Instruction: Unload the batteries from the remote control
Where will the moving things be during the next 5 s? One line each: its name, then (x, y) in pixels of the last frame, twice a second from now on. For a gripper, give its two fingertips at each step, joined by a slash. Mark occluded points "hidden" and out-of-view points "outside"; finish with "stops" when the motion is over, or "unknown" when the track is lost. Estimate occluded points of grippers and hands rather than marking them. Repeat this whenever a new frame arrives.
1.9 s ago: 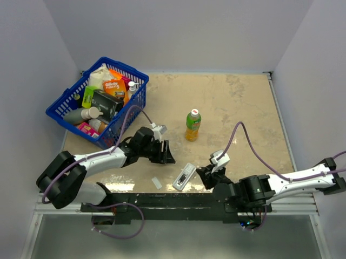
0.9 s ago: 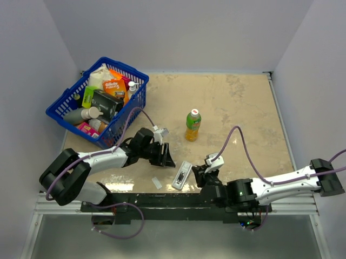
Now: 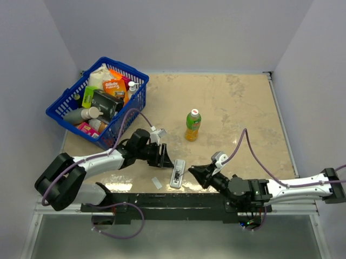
thin clear-handled screwdriver: (189, 170) (182, 172) (181, 170) (181, 171) (182, 171) (183, 172) (184, 172) (185, 174) (185, 177) (184, 181) (183, 188)
robot's left gripper: (167, 165)/(173, 166) (167, 166)/(172, 167) (168, 165)/(173, 166) (168, 165)/(173, 166) (168, 165)/(173, 166) (168, 167)/(172, 168) (167, 171)/(170, 172) stops
robot's right gripper: (189, 168)/(190, 168) (181, 170)/(181, 169) (180, 168)/(180, 167) (179, 169)/(180, 168) (180, 170)/(181, 169) (181, 169)/(181, 169) (185, 172)/(185, 171) (184, 172)/(185, 172) (185, 177)/(185, 176) (184, 180)/(185, 180) (186, 197)/(187, 197)

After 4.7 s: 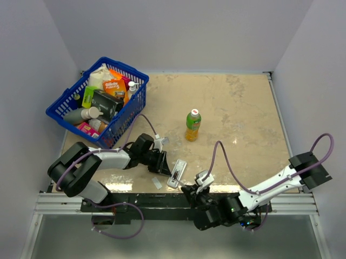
thin clear-handled screwdriver: (183, 185) (184, 191) (185, 189) (187, 190) (190, 188) (194, 175) (183, 172) hidden hidden hidden hidden
robot's left gripper: (168, 174)/(171, 175) (168, 174)/(171, 174) (169, 173)/(171, 174) (169, 172)/(171, 172) (166, 166)/(170, 167) (162, 154)/(168, 155) (160, 159)/(166, 159) (161, 164)/(166, 165) (163, 164)/(168, 165) stops
robot's right gripper: (183, 188)/(184, 187) (187, 199)/(188, 199) (189, 196)/(189, 196) (190, 198)/(191, 198) (191, 193)/(192, 193) (198, 184)/(199, 184) (189, 181)/(190, 181) (187, 185)/(188, 184) (190, 186)/(191, 185) (190, 189)/(191, 188) (191, 190)/(191, 189)

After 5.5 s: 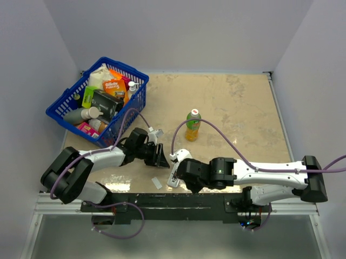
robot's left gripper: (165, 166)/(169, 166) (166, 166)/(170, 167) (167, 167)/(171, 168) (168, 168)/(172, 168) (168, 168)/(172, 169) (169, 169)/(173, 169) (170, 171)/(172, 171) stops

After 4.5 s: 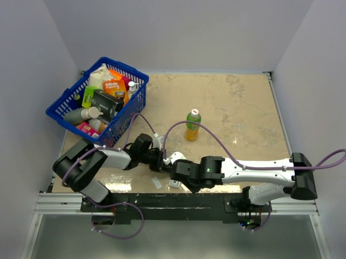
robot's left gripper: (171, 172)/(173, 172) (171, 172)/(173, 172) (172, 172)/(173, 172) (171, 172)/(173, 172) (169, 172)/(171, 172) (168, 169)/(170, 169) (164, 164)/(167, 164) (161, 164)/(164, 164) (162, 162)/(165, 162) (166, 162)/(169, 163) (169, 174)/(172, 175)
robot's right gripper: (192, 186)/(192, 185) (193, 186)/(194, 185) (191, 186)/(192, 185) (190, 186)/(191, 185) (188, 184)/(189, 184) (189, 181)/(190, 180) (188, 180)/(189, 179) (188, 183)/(189, 182) (191, 185)/(192, 184) (197, 184)/(197, 183) (198, 181)/(198, 180)

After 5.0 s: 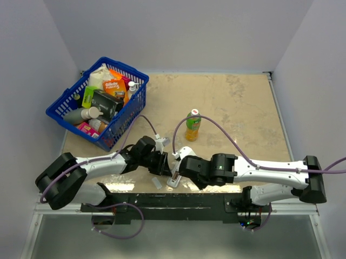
thin clear-handled screwdriver: hidden (191, 169) (191, 169) (186, 173) (183, 175) (179, 178) (178, 174) hidden (174, 153) stops
robot's left gripper: (169, 174)/(172, 175) (172, 175)/(175, 176) (174, 175)/(177, 176) (172, 160)/(177, 165) (174, 169)/(172, 181) (176, 175)/(174, 182) (175, 172)/(175, 172) (173, 156)/(173, 156) stops
robot's right gripper: (198, 181)/(198, 180) (201, 179)/(201, 178) (201, 177)/(202, 177) (194, 181)/(195, 180) (188, 180)/(188, 179) (184, 182)/(185, 181) (174, 183)/(183, 170) (165, 157)/(182, 153) (174, 150)/(184, 151) (175, 147)/(185, 148) (172, 144)/(175, 144)

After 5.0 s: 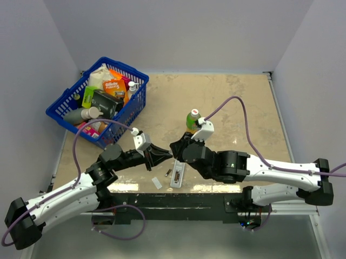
thin clear-handled screwdriver: (172, 153) (181, 159) hidden hidden hidden hidden hidden (190, 171) (192, 171) stops
robot's left gripper: (172, 154)/(172, 154) (170, 149)/(176, 166) (161, 147)/(170, 152) (162, 157)/(169, 159) (164, 159)/(169, 161) (165, 163)/(170, 164) (164, 166)/(168, 167) (166, 171)/(168, 171) (172, 177)/(173, 177) (174, 179)/(176, 180) (176, 179)/(178, 179)
robot's right gripper: (172, 144)/(175, 144) (179, 147)/(181, 147) (185, 151)/(187, 151) (186, 153)/(187, 153) (187, 157)/(188, 157) (187, 158)/(188, 158) (182, 161)/(184, 161) (192, 163)/(193, 164) (195, 163)/(197, 163) (194, 163)/(196, 163) (197, 164)/(199, 164)

